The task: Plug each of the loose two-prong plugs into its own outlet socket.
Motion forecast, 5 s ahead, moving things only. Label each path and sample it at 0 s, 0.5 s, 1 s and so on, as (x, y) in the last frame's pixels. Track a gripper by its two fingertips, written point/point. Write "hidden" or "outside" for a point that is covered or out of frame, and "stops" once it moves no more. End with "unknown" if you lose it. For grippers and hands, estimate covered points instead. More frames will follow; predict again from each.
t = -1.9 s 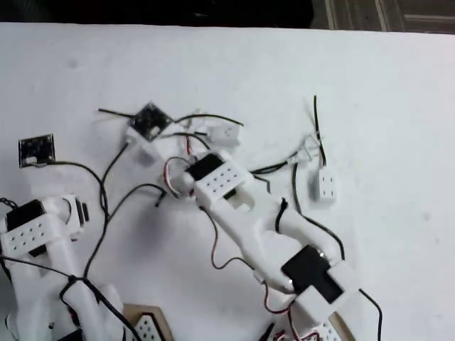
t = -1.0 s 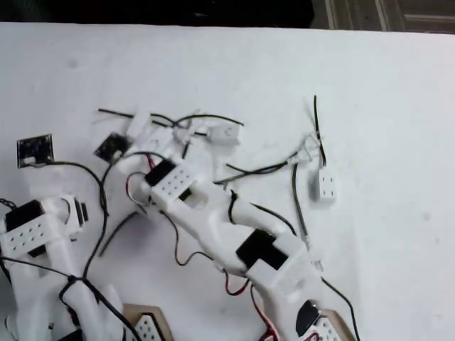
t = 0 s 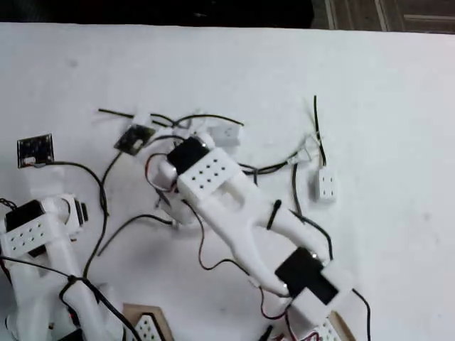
white outlet socket with black cord: (189, 228) (190, 230) (185, 206) (183, 201) (183, 203) hidden (192, 211) stops
right gripper: (181, 219)/(188, 212) (194, 235)/(200, 228) (202, 213)/(209, 207) (199, 207)/(206, 201) (175, 207)/(181, 201) (167, 204)/(173, 198) (186, 196)/(193, 190) (253, 184)/(263, 180) (301, 183)/(314, 183) (314, 192)/(333, 195) (309, 207)/(330, 209)

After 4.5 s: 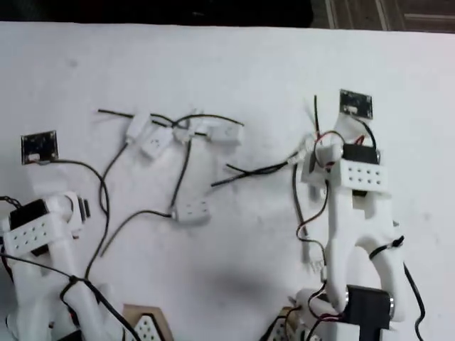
white two-prong plug with black cord: (314, 256) (314, 256) (314, 256) (314, 257) (314, 259) (314, 261) hidden hidden hidden (277, 201) (278, 203)
right gripper: (314, 192)/(333, 195) (309, 207)/(330, 209) (304, 222)/(328, 224) (301, 235)/(325, 236) (302, 244)/(323, 244) (303, 254)/(321, 252) (321, 231)/(333, 228) (310, 218)/(320, 215) (291, 209)/(302, 206) (273, 199)/(284, 196) (274, 202)/(285, 200)

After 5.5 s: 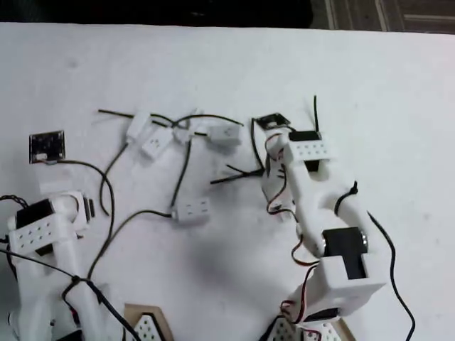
white two-prong plug with black cord: (279, 202) (273, 209) (265, 219) (260, 225) (260, 226) (269, 221) (278, 215) (282, 212) (280, 211) (277, 211) (276, 208)
right gripper: (275, 205)/(286, 201) (268, 211)/(279, 206) (259, 220)/(272, 213) (255, 231)/(270, 223) (257, 238)/(272, 228) (264, 230)/(279, 221) (271, 221)/(286, 214) (275, 216)/(289, 209) (273, 215)/(285, 209) (271, 214)/(282, 208) (271, 213)/(281, 207)

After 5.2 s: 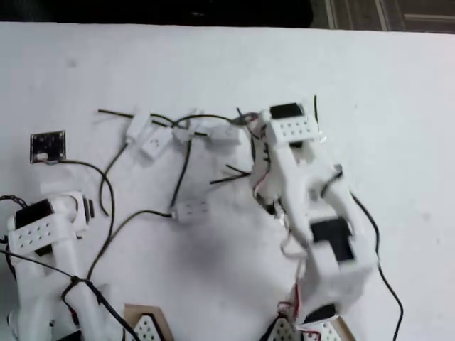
white two-prong plug with black cord: (276, 207) (246, 221) hidden (205, 199) (204, 197) (206, 195) stops
right gripper: (271, 212)/(282, 207) (240, 218)/(250, 214) (212, 205)/(223, 202) (198, 197)/(211, 195) (196, 192)/(211, 190) (198, 191)/(213, 189) stops

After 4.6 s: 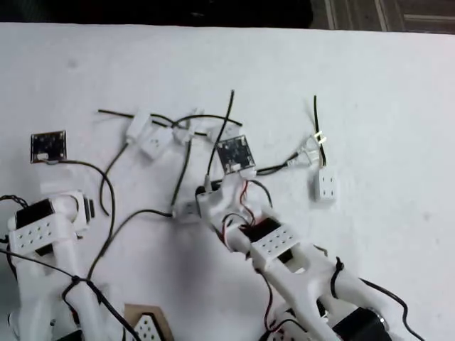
white two-prong plug with black cord: (208, 192) (207, 192) (206, 192) (205, 192) (208, 192) (211, 193) (226, 185) (232, 186) (237, 191) (221, 205) (204, 219)
left gripper: (77, 213)/(68, 215) (77, 213)/(68, 215) (77, 213)/(68, 215) (77, 213)/(68, 215) (91, 206)/(82, 205) (104, 199)/(95, 196) (128, 208)/(120, 202) (163, 227)/(155, 221) (159, 209)/(150, 204) (151, 200)/(141, 196) (148, 201)/(139, 197)
right gripper: (200, 189)/(215, 186) (199, 189)/(214, 186) (198, 189)/(213, 186) (197, 188)/(212, 185) (200, 189)/(215, 187) (203, 190)/(218, 188) (218, 182)/(234, 181) (225, 182)/(240, 183) (229, 188)/(244, 187) (213, 204)/(227, 199) (195, 218)/(210, 209)

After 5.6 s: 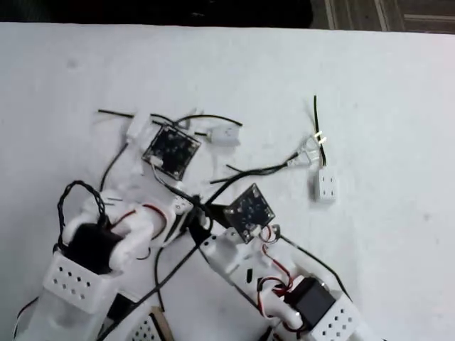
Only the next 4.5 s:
white two-prong plug with black cord: (203, 220) (206, 214) (204, 207) (198, 198) (199, 198) (203, 196) (203, 197) (202, 199) (203, 201) (205, 205)
left gripper: (161, 224)/(152, 220) (129, 209)/(120, 206) (112, 212)/(102, 210) (117, 220)/(107, 218) stops
right gripper: (195, 218)/(210, 208) (198, 209)/(212, 204) (196, 207)/(208, 201) (191, 195)/(203, 190) (193, 195)/(205, 191) (196, 193)/(208, 189) (197, 194)/(209, 190) (196, 196)/(208, 192) (196, 198)/(209, 193) (199, 204)/(212, 197)

